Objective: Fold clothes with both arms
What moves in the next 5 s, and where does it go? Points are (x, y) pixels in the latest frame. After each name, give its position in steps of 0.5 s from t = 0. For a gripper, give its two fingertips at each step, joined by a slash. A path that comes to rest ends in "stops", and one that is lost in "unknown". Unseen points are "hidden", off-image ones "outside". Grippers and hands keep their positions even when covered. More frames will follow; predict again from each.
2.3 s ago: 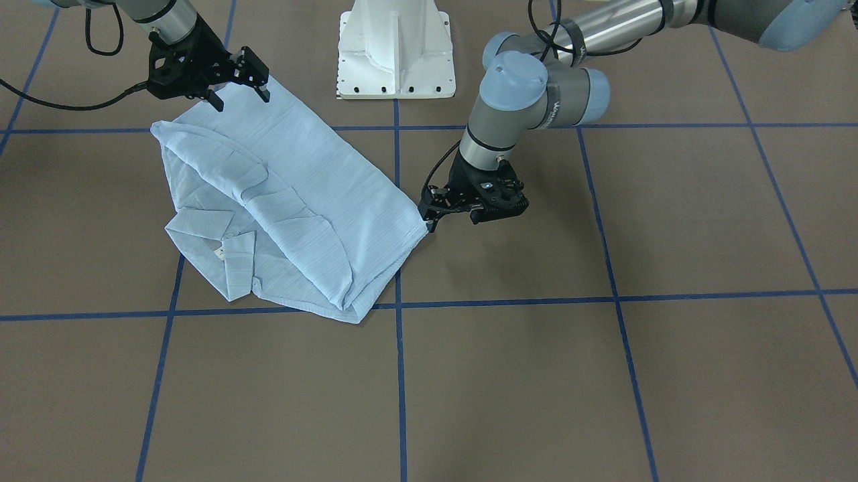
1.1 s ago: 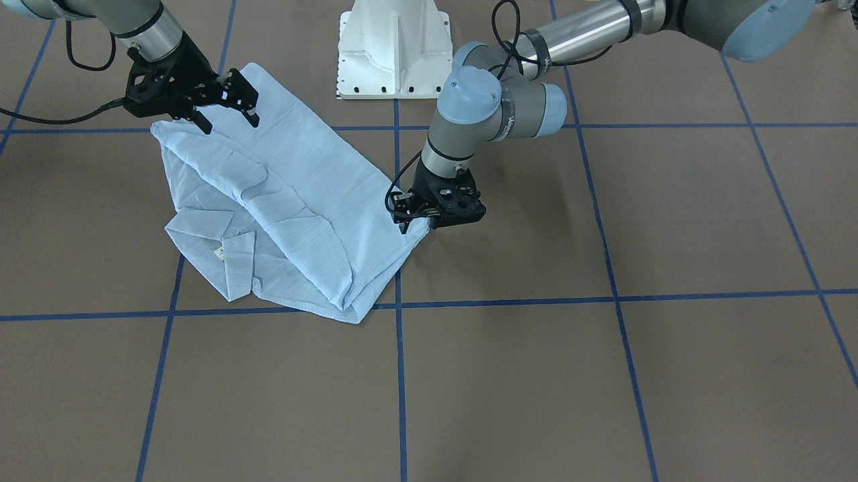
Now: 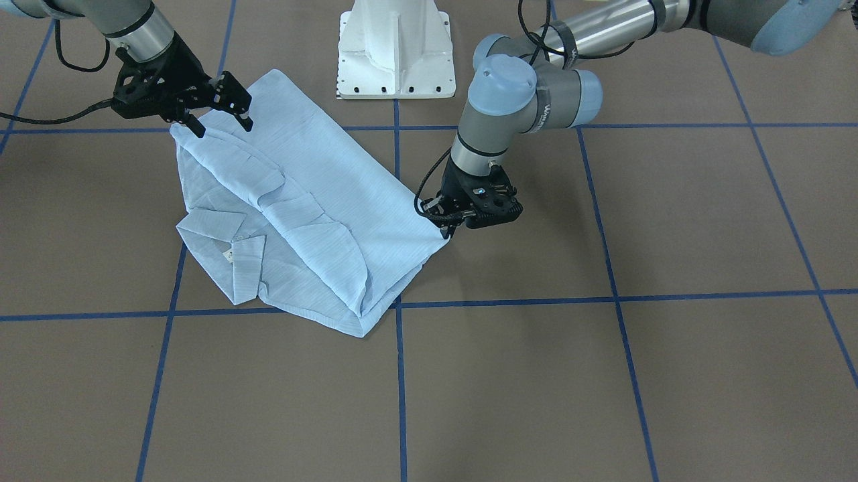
light blue shirt: (296, 213) (329, 245) (347, 268) (362, 291) (370, 301) stops
robot's left gripper: (445, 238)/(445, 238) (460, 311)/(460, 311) (482, 387)/(481, 387) (474, 421)/(474, 421) (479, 431)/(479, 431) (492, 436)/(479, 438) (530, 437)/(475, 442) (566, 351)/(511, 351) (565, 249)/(509, 246) (564, 241)/(510, 238) (567, 242)/(513, 240)
robot's right gripper: (250, 129)/(206, 136) (240, 136)/(196, 142) (238, 142)/(193, 147) (241, 146)/(196, 152) (255, 154)/(210, 160) (265, 157)/(220, 163) (276, 160)/(231, 167) (327, 167)/(278, 171) (355, 172)/(308, 180) (370, 173)/(328, 183) (377, 185)/(345, 195)

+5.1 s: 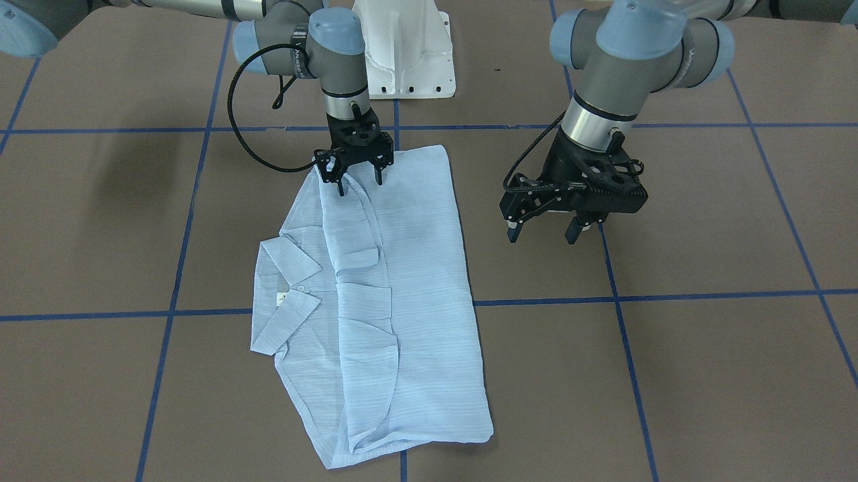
robot's left gripper: (567, 242)/(514, 240) (563, 241)/(510, 239) (560, 242)/(508, 240) (557, 241)/(505, 239) (543, 236)/(492, 234) (531, 231)/(480, 230) (531, 231)/(480, 229) (533, 232)/(482, 231) (533, 242)/(483, 241) (528, 241)/(479, 239) (517, 238)/(467, 234)
robot's right gripper: (375, 187)/(348, 195) (369, 189)/(351, 194) (365, 191)/(349, 196) (357, 194)/(357, 194) (322, 200)/(322, 200) (242, 204)/(241, 204) (291, 214)/(250, 219) (337, 263)/(286, 270) (337, 290)/(287, 299) (310, 311)/(258, 320) (221, 345)/(163, 359)

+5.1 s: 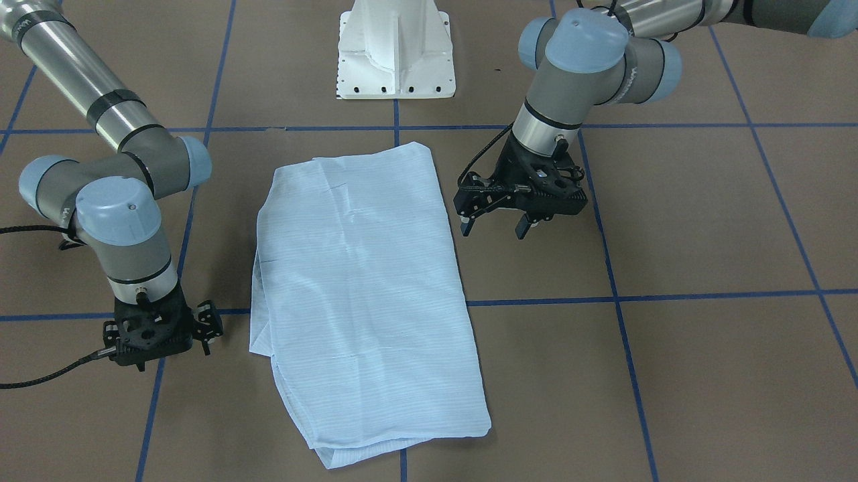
robot's left gripper: (516, 237)/(465, 234) (506, 227)/(456, 223) (451, 170)/(409, 172) (439, 146)/(403, 153) (435, 146)/(404, 153) (426, 150)/(411, 153) (419, 156)/(419, 156) (427, 157)/(427, 157) stops
robot's right gripper: (209, 351)/(149, 366) (229, 341)/(170, 358) (229, 286)/(171, 299) (240, 239)/(185, 245) (245, 222)/(191, 227) (243, 221)/(190, 225) (251, 215)/(199, 218) (297, 189)/(251, 185) (326, 171)/(285, 160) (332, 161)/(295, 148) (330, 164)/(293, 149)

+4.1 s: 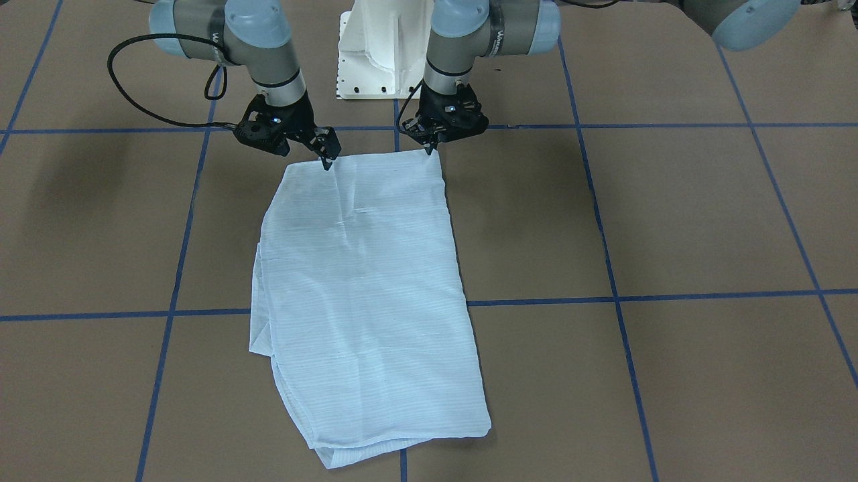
light blue shirt: (366, 300) (366, 300) (366, 300) (366, 300) (366, 300) (366, 300) (366, 299) (371, 284) (377, 268) (382, 254) (388, 243)
robot's left gripper: (429, 153)/(429, 153) (427, 152)/(427, 152) (425, 151)/(425, 151) (424, 150)/(424, 150) (425, 150)/(425, 150) (425, 150)/(425, 150) (426, 151)/(426, 151) (425, 150)/(425, 150) (424, 134)/(424, 134) (426, 75)/(426, 75) (434, 47)/(434, 47)
robot's right gripper: (327, 168)/(288, 156) (333, 161)/(296, 147) (328, 165)/(292, 150) (328, 172)/(291, 156) (334, 175)/(297, 159) (334, 175)/(298, 160) (326, 174)/(308, 166) (322, 171)/(322, 171) (326, 158)/(325, 158) (326, 120)/(326, 120) (334, 87)/(334, 87)

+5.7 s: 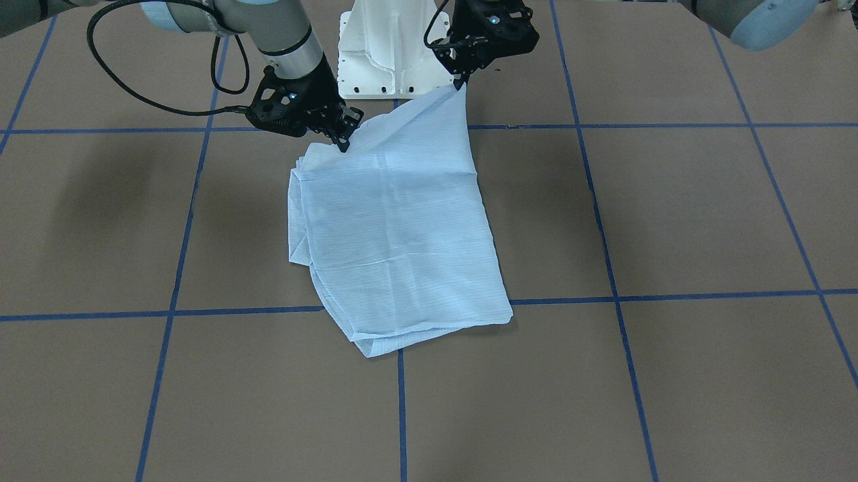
light blue shirt: (397, 228) (402, 244) (407, 261) (411, 270) (415, 276) (417, 281) stops
robot's left gripper: (459, 90)/(459, 90) (486, 164)/(486, 164) (500, 231)/(499, 231) (504, 278)/(504, 278) (507, 300)/(507, 300) (512, 311)/(512, 311) (510, 320)/(510, 320) (523, 321)/(507, 329) (546, 315)/(503, 336) (586, 292)/(541, 308) (600, 281)/(554, 296)
robot's right gripper: (345, 148)/(345, 148) (362, 208)/(362, 208) (362, 263)/(361, 263) (370, 298)/(370, 298) (371, 311)/(371, 311) (369, 316)/(369, 316) (369, 324)/(369, 324) (374, 334)/(361, 329) (406, 327)/(358, 311) (442, 273)/(393, 264) (454, 237)/(409, 236)

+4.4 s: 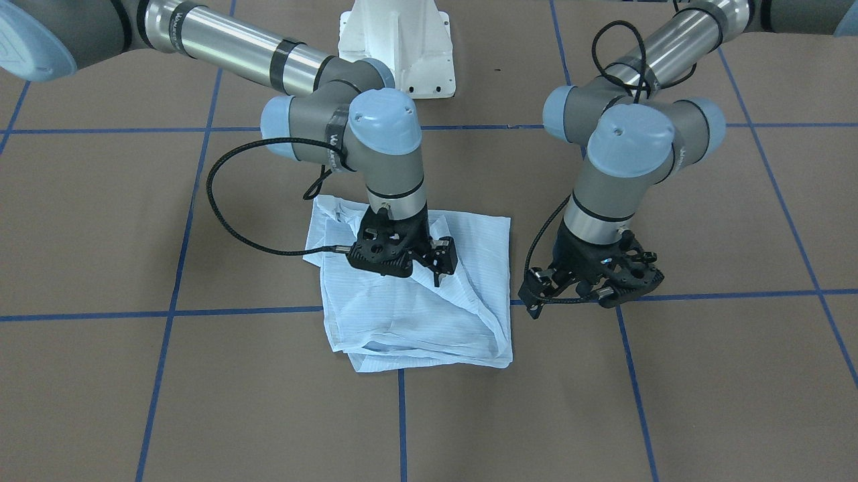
robot's left gripper: (577, 298)/(532, 316) (599, 282)/(554, 297) (600, 281)/(555, 296) (601, 281)/(556, 296) (604, 282)/(558, 298) (604, 283)/(559, 298) (604, 283)/(559, 299) (604, 283)/(559, 299) (602, 283)/(558, 299) (599, 282)/(554, 298) (594, 281)/(549, 297)
robot's right gripper: (436, 285)/(386, 275) (454, 240)/(408, 238) (447, 233)/(418, 236) (441, 230)/(422, 234) (446, 225)/(423, 231) (451, 222)/(428, 228) (453, 222)/(427, 228) (447, 225)/(432, 229) (439, 232)/(439, 232) (417, 267)/(417, 267) (364, 325)/(364, 325)

